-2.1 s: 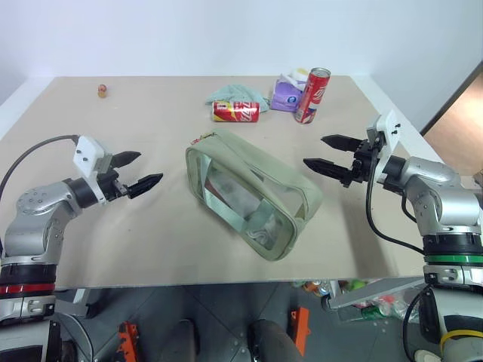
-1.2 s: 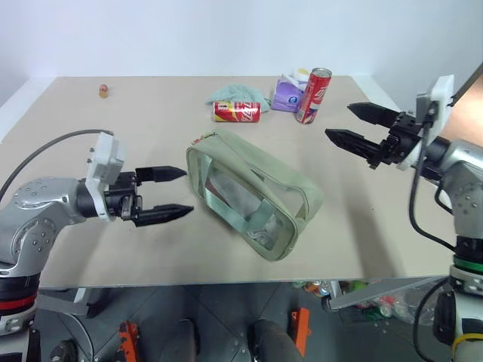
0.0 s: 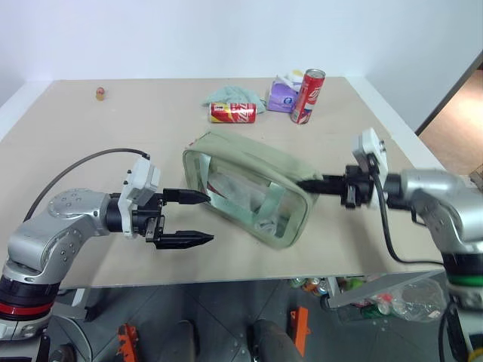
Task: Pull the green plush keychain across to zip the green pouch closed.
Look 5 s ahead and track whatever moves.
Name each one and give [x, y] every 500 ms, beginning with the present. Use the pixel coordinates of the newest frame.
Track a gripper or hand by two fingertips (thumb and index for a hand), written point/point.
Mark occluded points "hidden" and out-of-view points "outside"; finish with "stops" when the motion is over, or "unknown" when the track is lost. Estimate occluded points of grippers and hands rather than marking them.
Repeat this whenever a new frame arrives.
green pouch with clear window: [251, 188] [256, 165] [256, 165] [256, 165] [255, 166] [245, 166] [242, 176] [245, 180] [247, 183] [249, 183] [252, 183]
green plush keychain: [201, 144] [198, 137] [198, 137] [198, 137] [196, 137] [183, 144] [174, 159] [175, 160] [177, 161] [178, 160] [181, 159]
left gripper: [211, 198]/[214, 237] [213, 199]/[218, 238] [217, 190]/[222, 230] [221, 176]/[228, 215] [222, 161]/[233, 199] [219, 161]/[231, 199] [214, 164]/[226, 201] [183, 136]/[200, 166] [159, 118]/[177, 142] [160, 137]/[174, 163] [172, 146]/[180, 168]
right gripper: [300, 181]/[297, 184] [309, 143]/[309, 150] [315, 140]/[306, 160] [319, 149]/[303, 171] [305, 159]/[295, 170] [292, 152]/[284, 161] [295, 155]/[288, 165] [298, 165]/[291, 174] [302, 172]/[294, 181] [304, 173]/[297, 182] [307, 174]/[301, 183]

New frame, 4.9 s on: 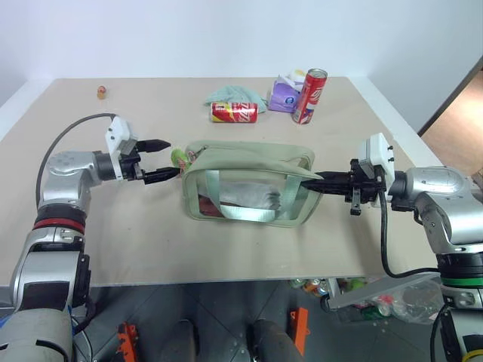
green plush keychain: [180, 159] [181, 159] [189, 117] [235, 140] [239, 154] [219, 149] [222, 156] [223, 155] [223, 149] stops
left gripper: [171, 144]/[180, 170] [176, 153]/[177, 158] [183, 107]/[186, 112] [237, 130]/[238, 135] [249, 124]/[244, 148] [217, 114]/[224, 143] [239, 111]/[245, 141] [214, 69]/[226, 97] [168, 147]/[184, 171] [179, 167]/[196, 187] [193, 175]/[199, 182]
right gripper: [307, 174]/[300, 183] [309, 175]/[302, 184] [310, 176]/[303, 185] [312, 174]/[306, 183] [311, 173]/[304, 181] [309, 170]/[303, 178] [305, 167]/[298, 176] [306, 169]/[299, 178] [305, 164]/[299, 173] stops

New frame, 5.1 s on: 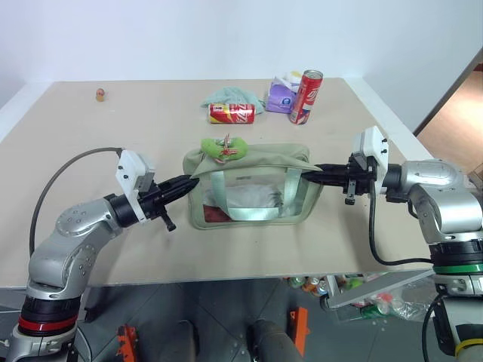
green pouch with clear window: [251, 186] [254, 186] [258, 187] [261, 188] [262, 188] [263, 187] [264, 186] [264, 188] [264, 192] [265, 196] [266, 200]
green plush keychain: [224, 149] [229, 149] [232, 150] [235, 149] [235, 147] [236, 149] [238, 150] [234, 154] [233, 159] [235, 166] [238, 172]
left gripper: [196, 176]/[199, 180] [199, 176]/[202, 180] [202, 178]/[205, 181] [205, 178]/[208, 182] [206, 177]/[209, 181] [207, 175]/[210, 179] [208, 173]/[211, 177] [208, 182]/[211, 186] [207, 191]/[210, 195] stops
right gripper: [307, 167]/[301, 175] [312, 142]/[303, 177] [268, 117]/[259, 160] [239, 135]/[233, 161] [241, 144]/[238, 149] [255, 129]/[253, 134] [270, 114]/[268, 118] [260, 101]/[257, 115] [245, 103]/[241, 124] [235, 132]/[237, 149] [226, 161]/[232, 173]

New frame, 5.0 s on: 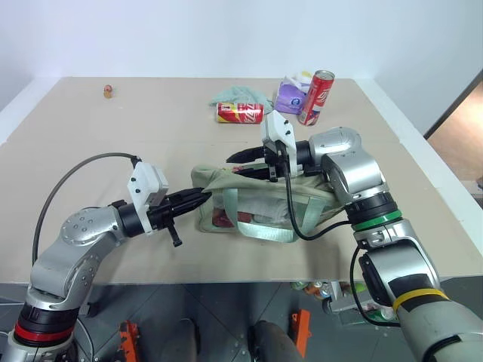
green pouch with clear window: [266, 200] [267, 198] [268, 189] [272, 180] [267, 173] [260, 153] [263, 159] [263, 163] [258, 165] stops
green plush keychain: [238, 172] [238, 166] [244, 149] [252, 133] [281, 119] [341, 142] [336, 159] [332, 179] [325, 185] [322, 188] [319, 189]
left gripper: [208, 190]/[211, 194] [210, 189]/[213, 192] [210, 180]/[213, 184] [211, 170]/[214, 173] [205, 164]/[208, 167] [202, 145]/[205, 148] [202, 148]/[205, 151] [203, 152]/[207, 155] [198, 152]/[203, 156] [177, 151]/[195, 162] [146, 155]/[174, 173]
right gripper: [226, 161]/[232, 173] [232, 158]/[230, 163] [246, 138]/[244, 143] [257, 120]/[254, 124] [289, 106]/[287, 111] [339, 117]/[337, 121] [343, 141]/[341, 145] [340, 164]/[338, 168] [328, 176]/[324, 181] [346, 156]/[328, 167] [374, 153]/[346, 170]
human hand: outside outside outside outside outside outside outside [2, 235]/[12, 228] [0, 243]/[3, 235] outside outside

